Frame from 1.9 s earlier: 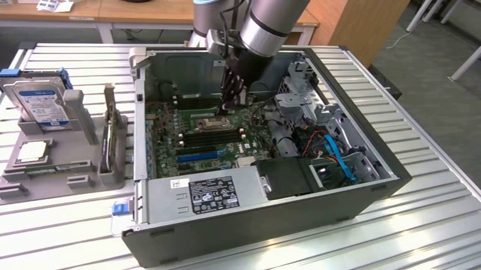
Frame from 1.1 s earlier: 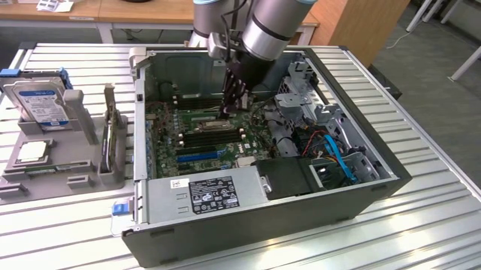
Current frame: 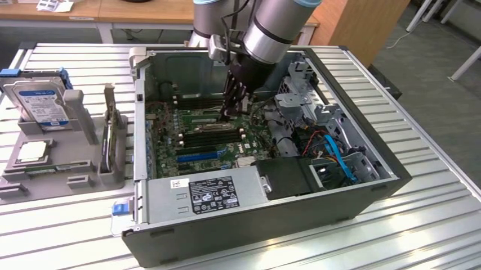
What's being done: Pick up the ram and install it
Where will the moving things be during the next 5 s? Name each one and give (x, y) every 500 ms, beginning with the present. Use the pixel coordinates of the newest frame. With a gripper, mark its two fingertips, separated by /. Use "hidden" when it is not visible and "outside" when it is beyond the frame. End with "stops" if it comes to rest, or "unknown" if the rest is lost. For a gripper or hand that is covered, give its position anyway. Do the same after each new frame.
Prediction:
green RAM stick: (211, 119) (212, 120) (213, 122) (213, 124) (213, 127) (212, 129) stops
gripper: (223, 118)/(223, 119) (223, 118)/(223, 119) (224, 120)/(224, 121) (224, 122)/(224, 123) (223, 125)/(223, 126) (223, 127)/(223, 129) (222, 130)/(222, 131) stops

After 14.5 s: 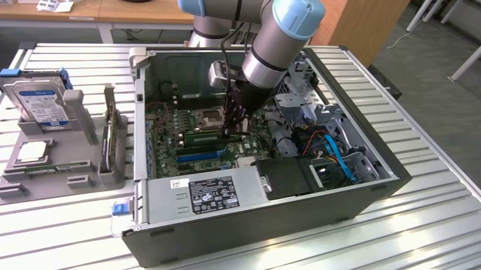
gripper: (223, 135)/(223, 136) (223, 135)/(223, 136) (223, 135)/(223, 137) (223, 134)/(224, 138) (223, 133)/(224, 137) (224, 127)/(224, 130) (225, 121)/(226, 125) (229, 121)/(230, 124) (230, 116)/(231, 119) (233, 114)/(234, 118) (236, 111)/(237, 115)

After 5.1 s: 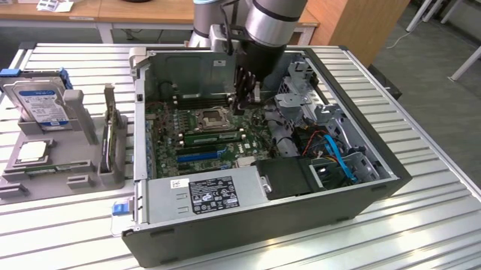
gripper: (236, 110)/(237, 114) (238, 105)/(239, 109) (239, 99)/(240, 103) (239, 95)/(240, 99) (239, 95)/(240, 99) (239, 95)/(240, 99) (240, 97)/(240, 97) stops

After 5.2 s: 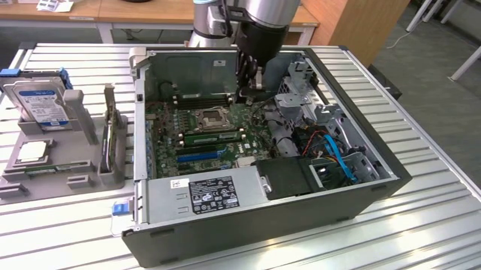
gripper: (239, 101)/(239, 101) (243, 104)/(243, 104) (245, 107)/(245, 107) (244, 110)/(244, 110) (244, 113)/(244, 113) (240, 116)/(240, 116) (236, 119)/(236, 119) (238, 122)/(238, 122) (240, 123)/(240, 123) (240, 126)/(240, 126) (239, 130)/(239, 130)

